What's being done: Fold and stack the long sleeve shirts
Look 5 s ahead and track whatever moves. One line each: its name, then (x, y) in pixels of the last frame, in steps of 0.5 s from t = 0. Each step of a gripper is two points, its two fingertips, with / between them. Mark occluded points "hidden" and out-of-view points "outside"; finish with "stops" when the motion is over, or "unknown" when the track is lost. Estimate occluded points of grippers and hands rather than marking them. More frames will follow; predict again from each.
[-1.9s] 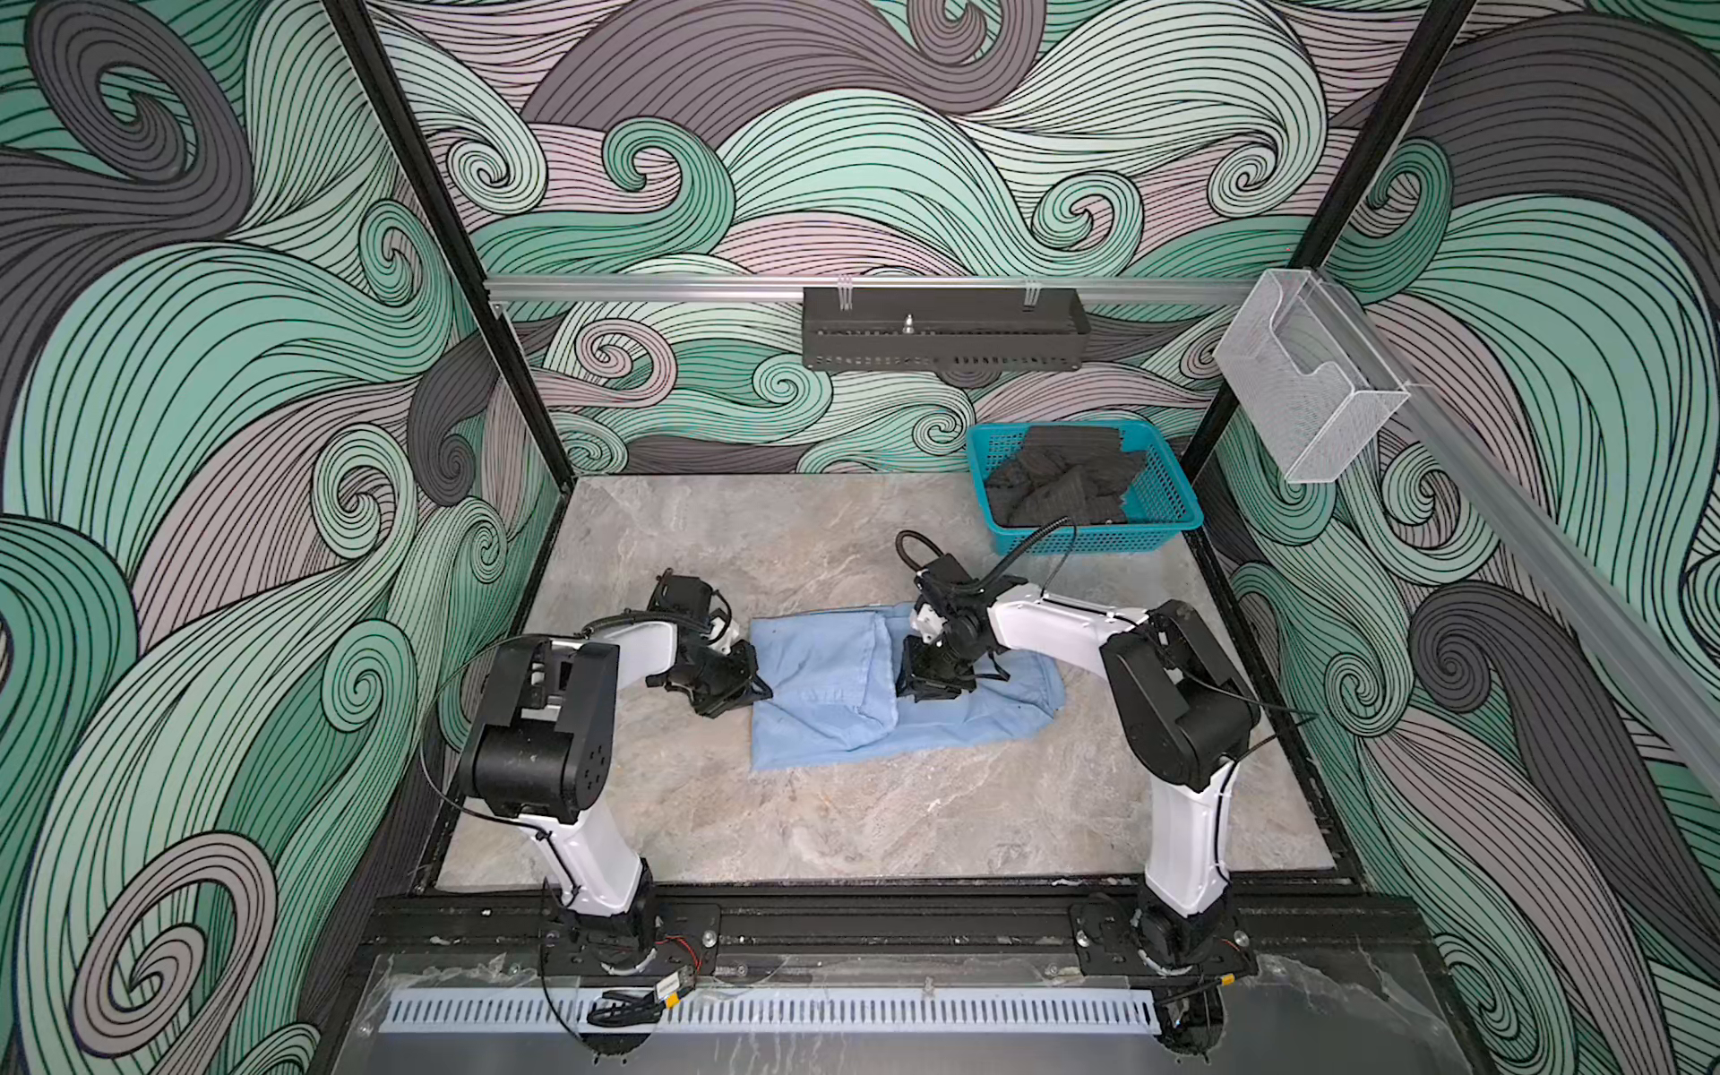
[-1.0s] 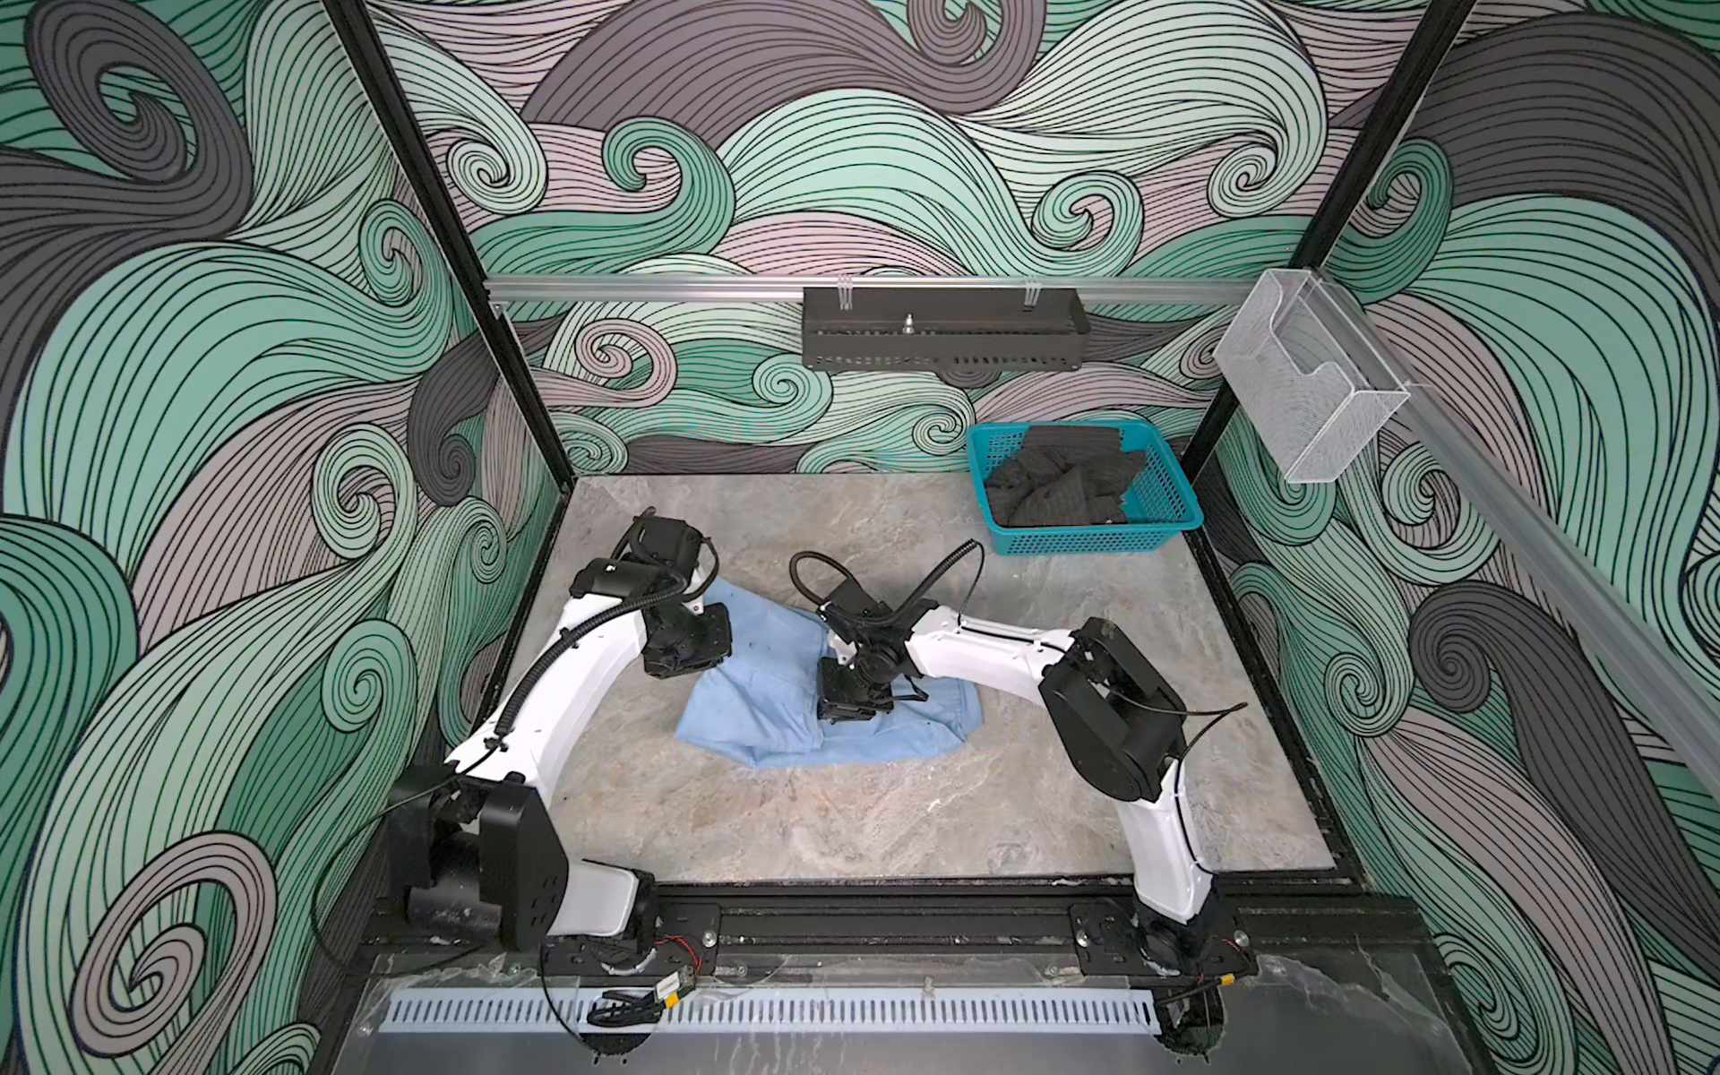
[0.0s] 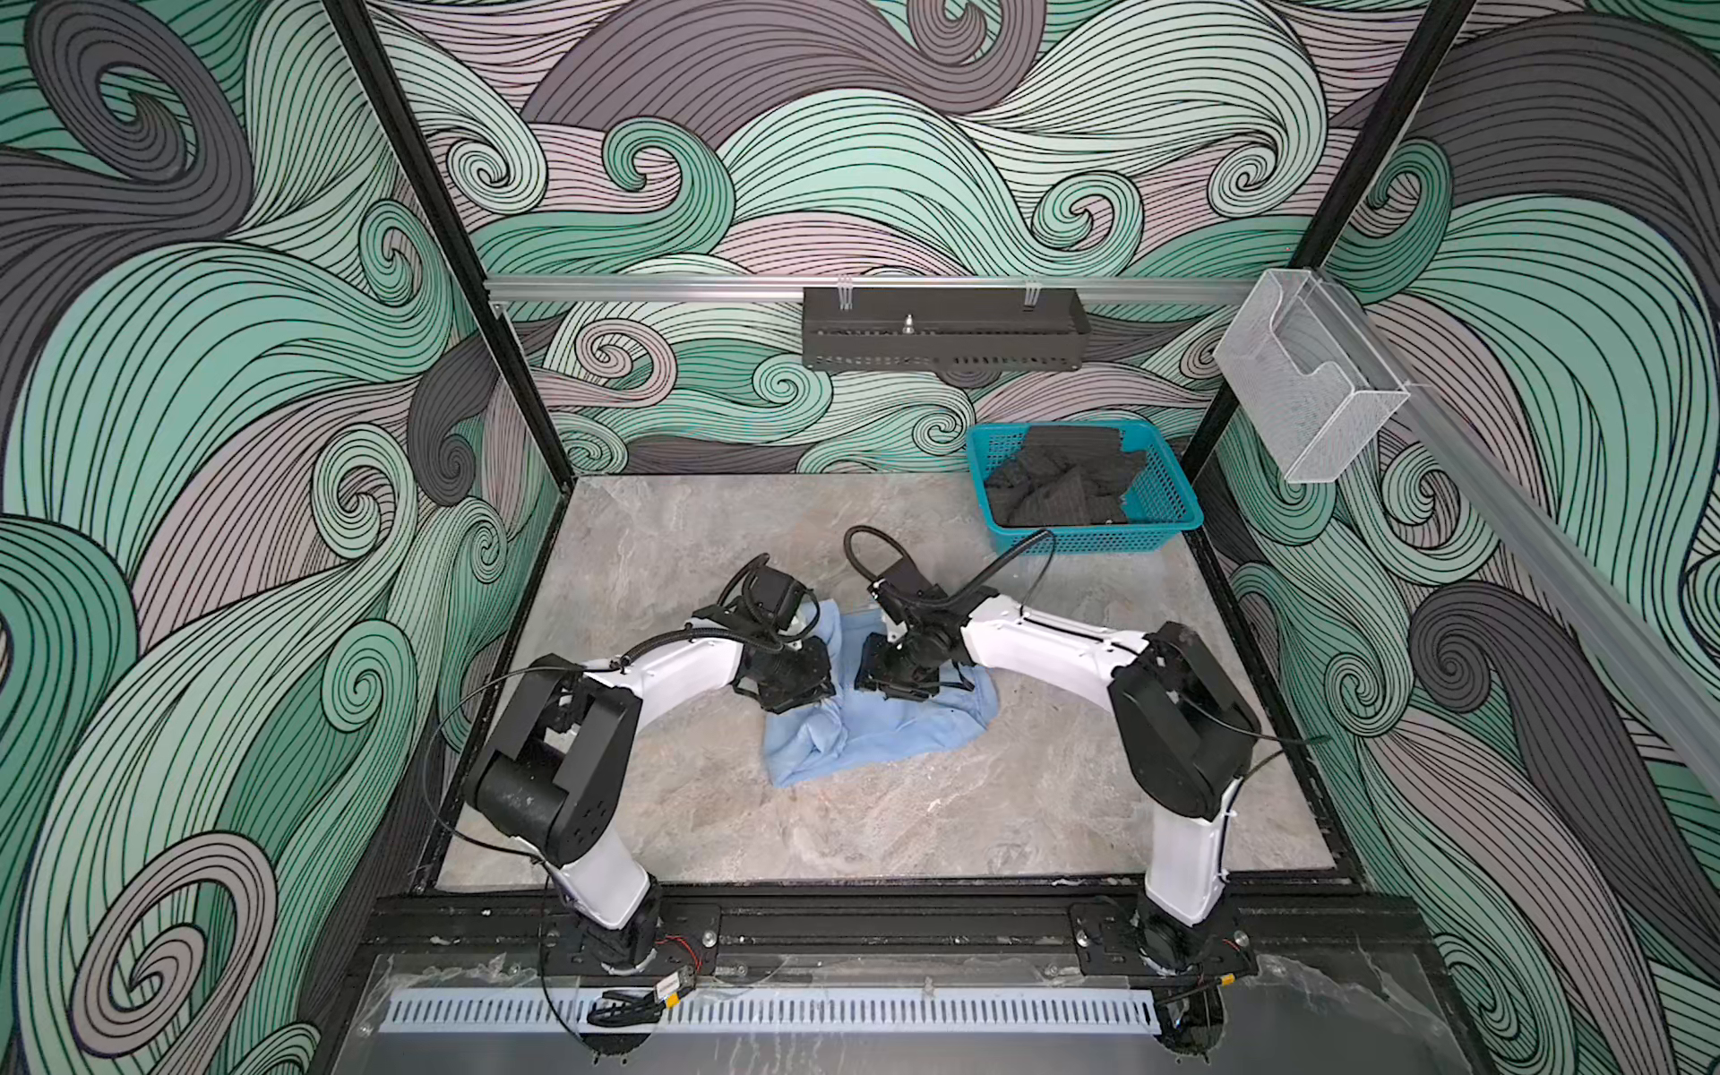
light blue long sleeve shirt: (876, 696) (890, 681) (898, 670) (912, 669) (922, 668) (922, 665) (922, 663) (922, 662) (922, 661) (938, 656) (946, 664)
left gripper: (822, 699)/(833, 688) (832, 681)/(843, 671) (853, 660)/(864, 649) (909, 649)/(920, 638) (954, 658)/(964, 648) (959, 657)/(972, 646) (949, 656)/(965, 643) (915, 657)/(931, 644) (881, 658)/(898, 645) (895, 650)/(911, 637) (908, 664)/(933, 648)
right gripper: (857, 683)/(871, 693) (948, 658)/(961, 668) (980, 656)/(994, 666) (978, 666)/(992, 677) (978, 669)/(992, 679) (980, 663)/(996, 676) (981, 651)/(1000, 666) (976, 652)/(993, 665) (970, 653)/(986, 664) (992, 645)/(1008, 656) (973, 648)/(992, 658)

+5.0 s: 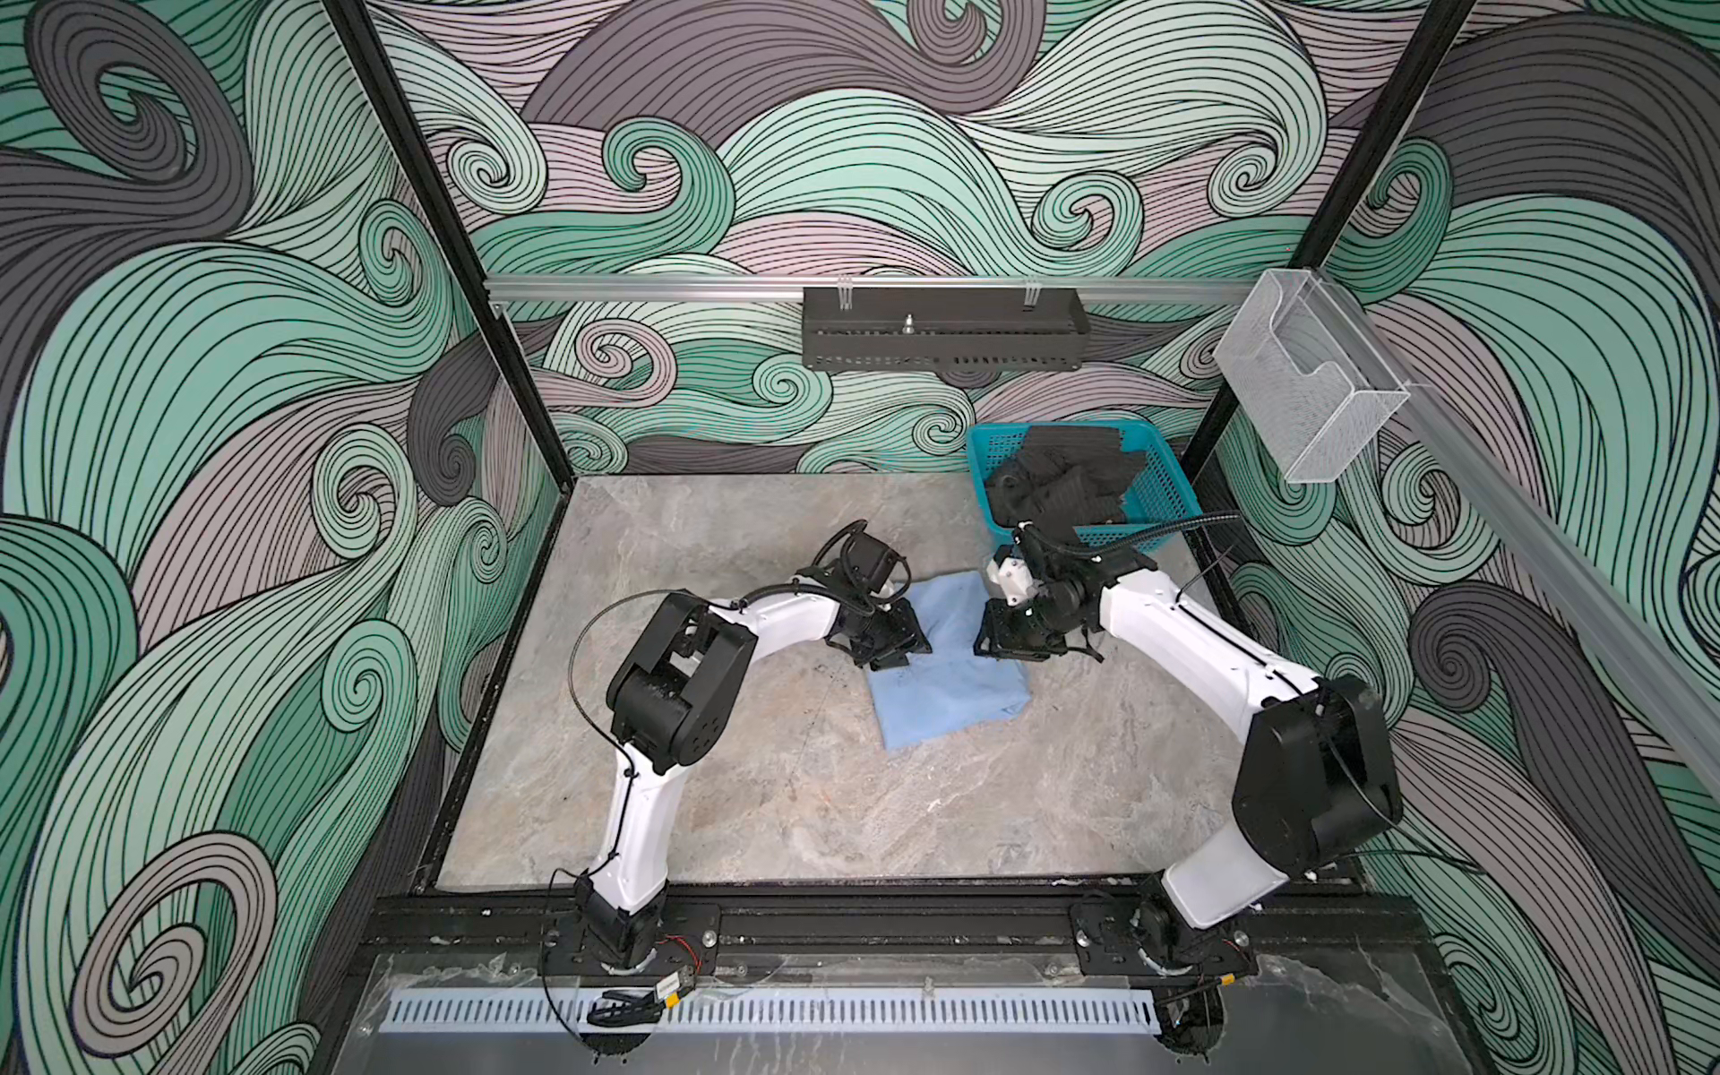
light blue long sleeve shirt: (946, 664) (929, 672) (913, 680) (881, 699) (863, 704) (863, 704) (854, 695) (835, 698) (833, 699) (833, 699) (847, 706)
left gripper: (908, 664)/(933, 648) (889, 676)/(915, 661) (869, 689)/(897, 675) (836, 704)/(865, 691) (822, 680)/(844, 664) (809, 691)/(822, 683) (795, 679)/(825, 671) (793, 665)/(813, 657) (833, 701)/(849, 697) (873, 752)/(886, 752) (907, 777)/(918, 778)
right gripper: (973, 648)/(992, 658) (969, 656)/(988, 666) (965, 664)/(983, 673) (946, 696)/(965, 704) (933, 640)/(949, 650) (916, 718)/(933, 726) (910, 709)/(928, 717) (906, 667)/(925, 675) (955, 653)/(973, 666) (1006, 656)/(1023, 677) (1040, 655)/(1056, 680)

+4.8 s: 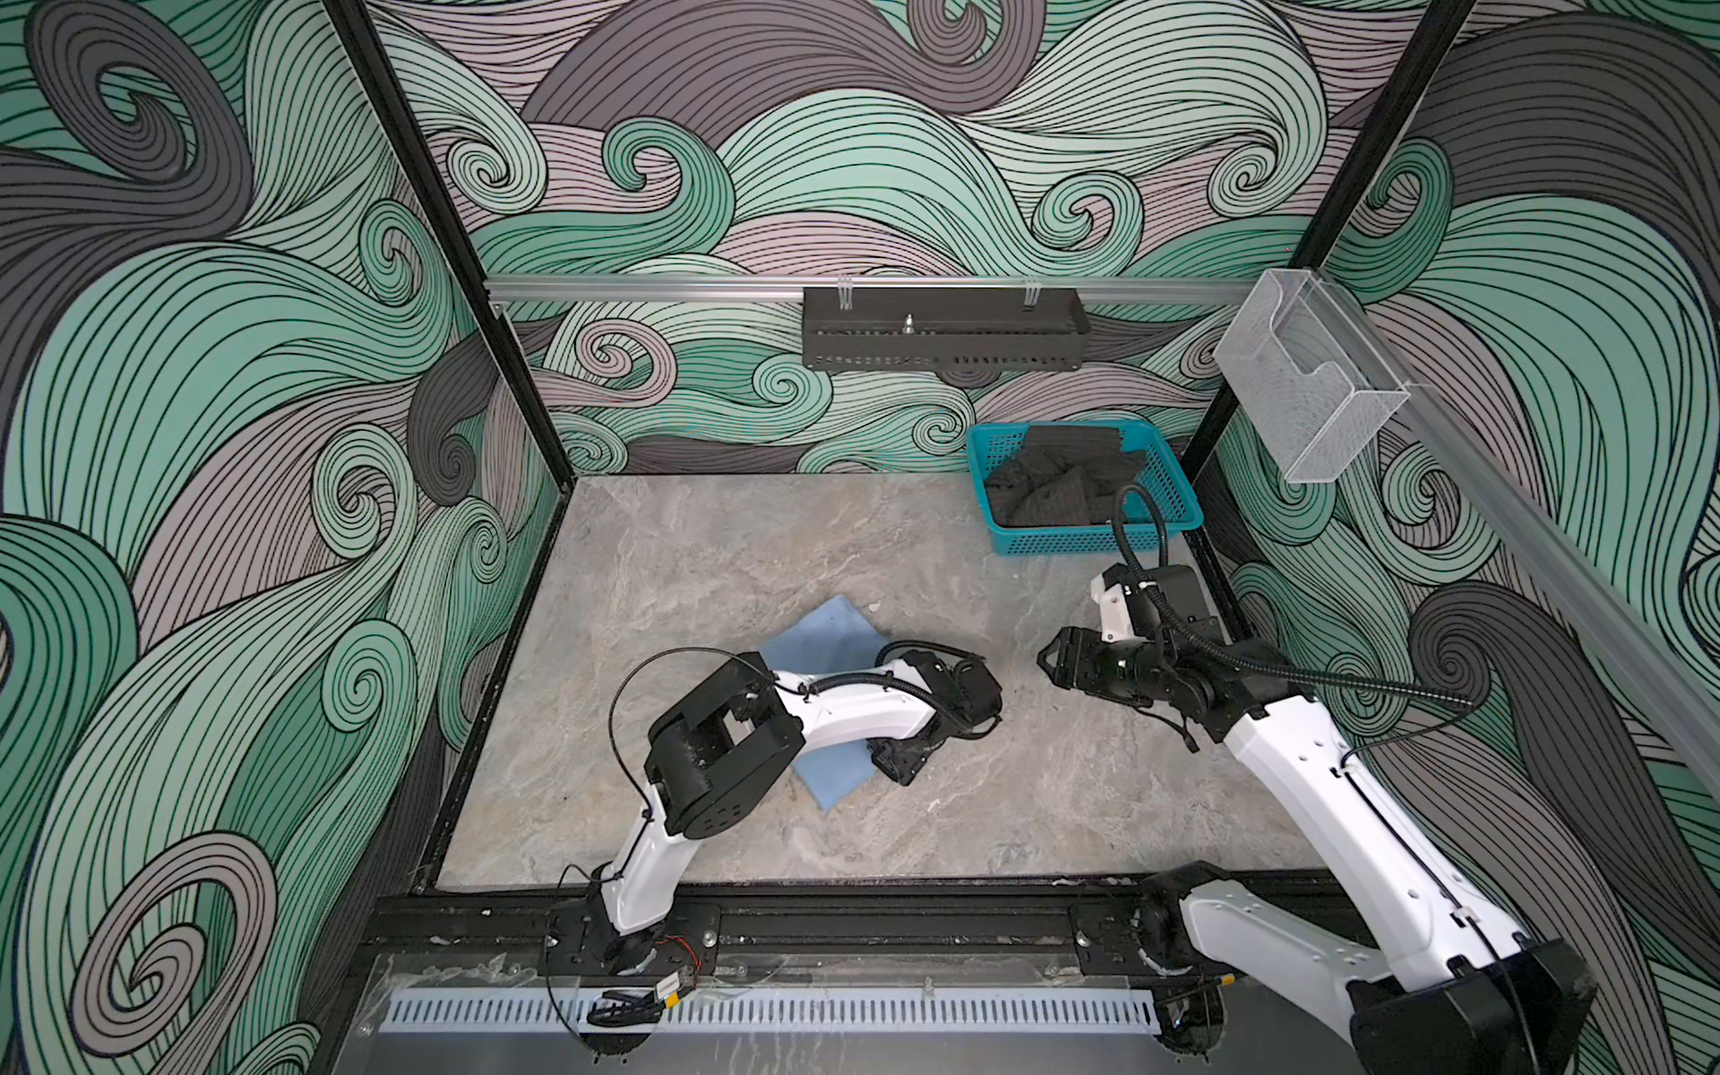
light blue long sleeve shirt: (833, 699) (868, 717) (902, 735) (920, 737) (908, 691) (1002, 707) (950, 721) (942, 723) (939, 722) stops
left gripper: (898, 782)/(908, 785) (921, 769)/(931, 768) (944, 755)/(954, 752) (949, 729)/(959, 723) (916, 669)/(927, 662) (976, 685)/(987, 679) (877, 707)/(886, 699) (868, 680)/(881, 672) (872, 664)/(887, 656) (873, 665)/(886, 657) (844, 674)/(856, 666)
right gripper: (1037, 658)/(1053, 683) (1043, 650)/(1060, 675) (1049, 641)/(1067, 667) (1053, 633)/(1072, 660) (1051, 629)/(1070, 655) (1053, 628)/(1072, 653) (1052, 629)/(1071, 655) (1029, 679)/(1046, 695) (1020, 700)/(1035, 711) (1019, 696)/(1032, 707) (1006, 682)/(1020, 693)

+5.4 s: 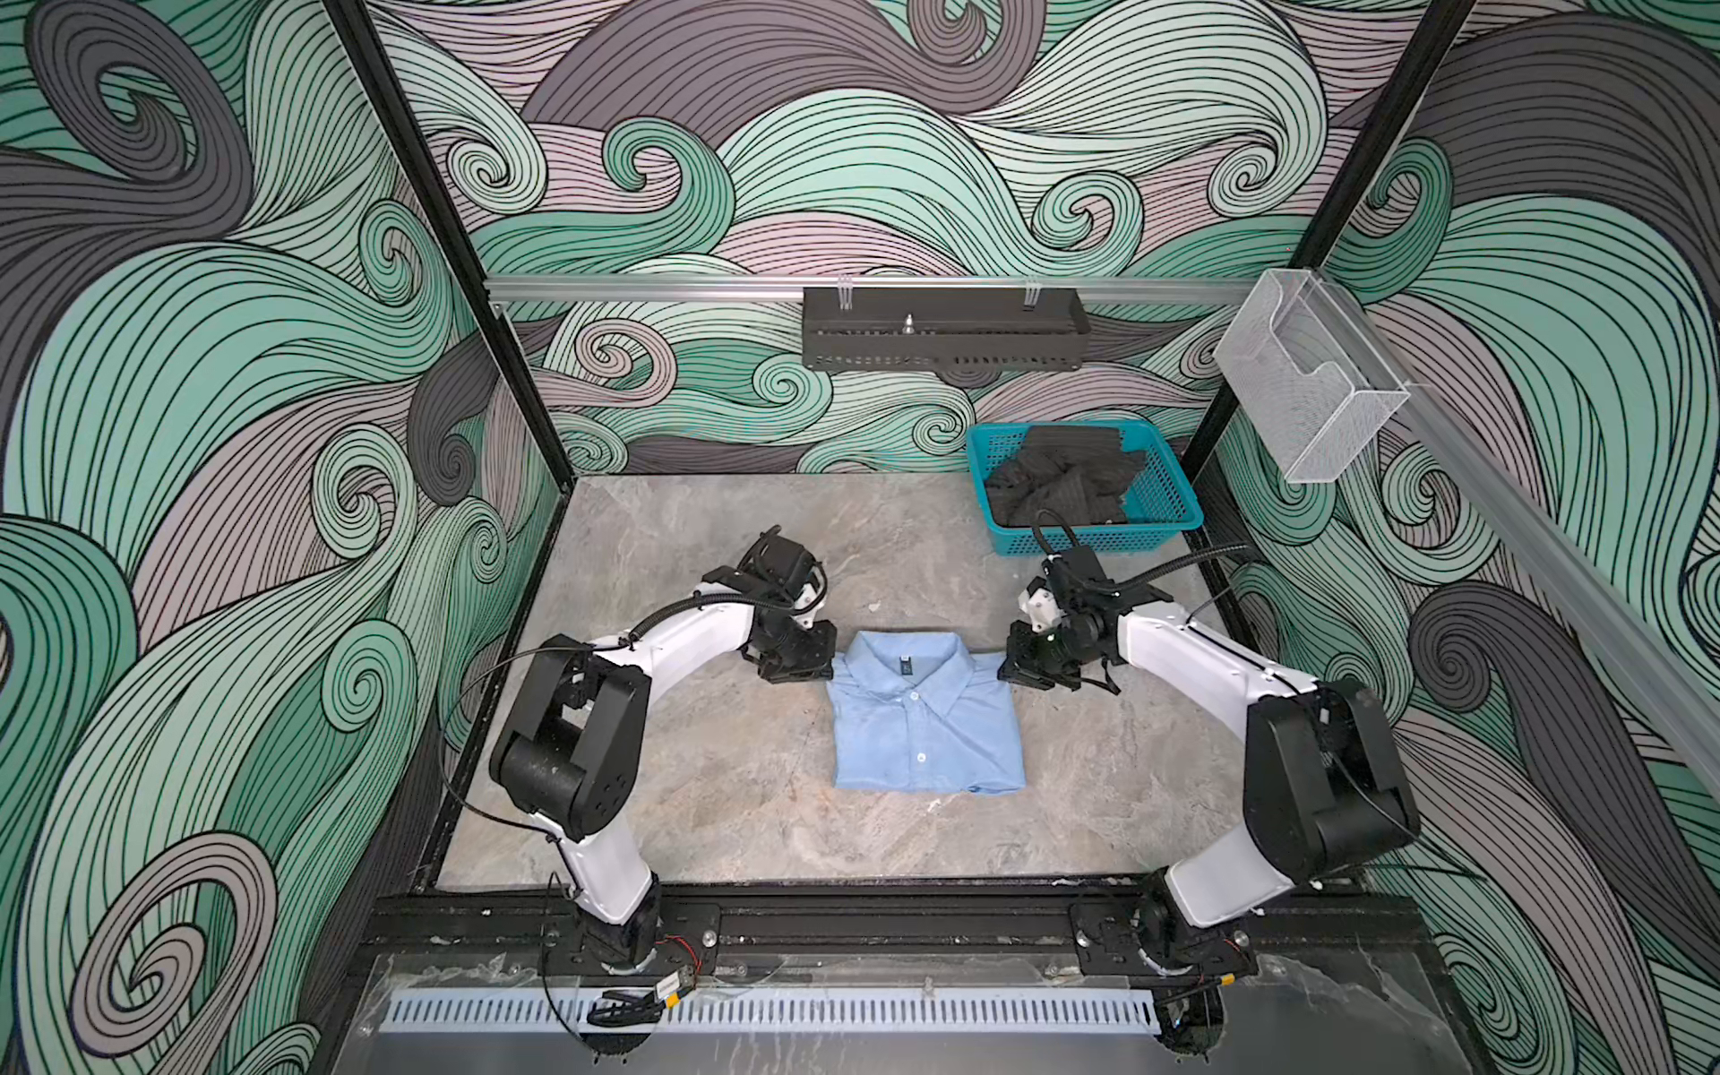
light blue long sleeve shirt: (924, 715) (911, 712) (911, 712) (897, 699) (789, 632) (726, 581) (684, 542) (672, 535) stops
left gripper: (822, 680)/(833, 672) (824, 680)/(845, 672) (853, 719)/(923, 727) (840, 717)/(912, 727) (733, 642)/(796, 653) (676, 593)/(728, 603) (650, 555)/(692, 562) (633, 558)/(665, 558) (626, 622)/(653, 616) (643, 672)/(672, 667) (656, 667)/(687, 662)
right gripper: (997, 672)/(1010, 683) (991, 664)/(1007, 675) (1022, 646)/(1038, 665) (1025, 651)/(1042, 669) (1017, 650)/(1036, 667) (1012, 646)/(1031, 664) (1014, 640)/(1033, 658) (1043, 630)/(1052, 662) (1071, 641)/(1068, 678) (1068, 634)/(1066, 667) (1067, 626)/(1064, 661)

